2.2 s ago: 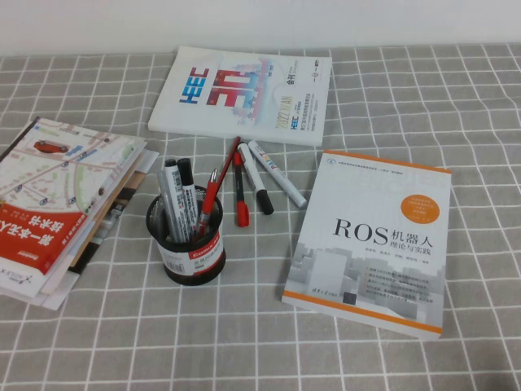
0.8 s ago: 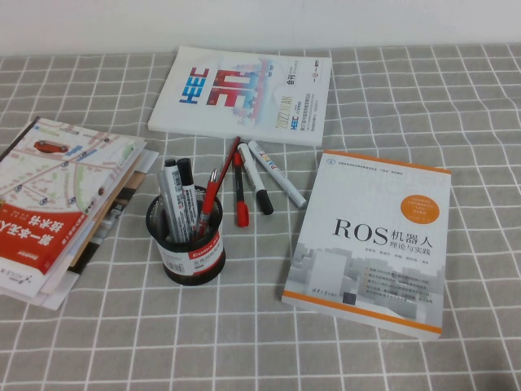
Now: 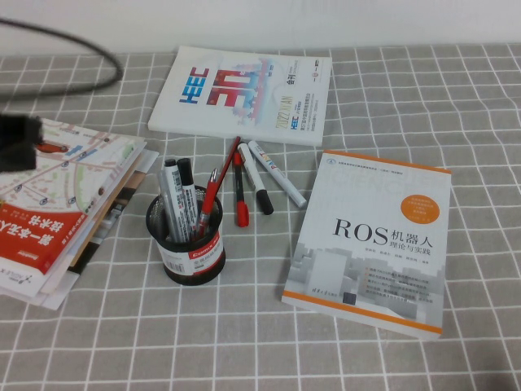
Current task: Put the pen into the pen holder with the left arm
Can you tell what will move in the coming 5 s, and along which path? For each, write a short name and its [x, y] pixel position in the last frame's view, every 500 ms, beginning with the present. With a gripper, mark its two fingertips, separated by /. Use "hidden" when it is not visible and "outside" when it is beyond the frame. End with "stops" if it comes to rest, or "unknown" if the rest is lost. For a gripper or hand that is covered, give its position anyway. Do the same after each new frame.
thin red pencil: [221, 173] [221, 173] [221, 173] [221, 173] [221, 173] [221, 169] [220, 160] [215, 114] [166, 27] [112, 43] [68, 86]
robot's left gripper: [27, 163]/[27, 163] [145, 74]/[145, 74] [212, 110]/[212, 110] [221, 168]/[222, 169] [212, 167]/[228, 175] [210, 175]/[225, 182] [216, 177]/[217, 178] [217, 114]/[219, 114] outside outside [60, 71]/[63, 71]

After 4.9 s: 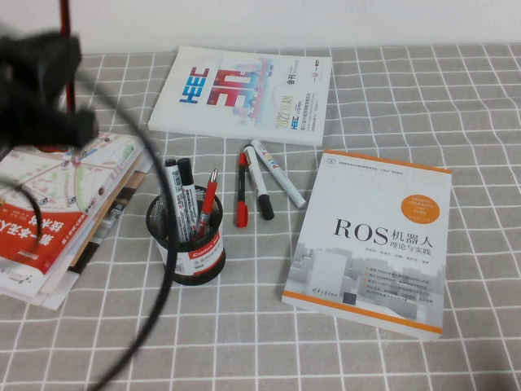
thin red pencil: [69, 77] [64, 125] [103, 131] [120, 139] [138, 147] [152, 162] [165, 180] [167, 184] stops
robot's left gripper: [67, 44]/[69, 45] [69, 142]/[72, 142] [108, 147]/[110, 147] [154, 168]/[156, 168] [149, 155]/[151, 156] [153, 163]/[154, 164] [163, 172]/[168, 173] [141, 161]/[161, 165] [66, 205]/[66, 205] [36, 280]/[36, 280] outside

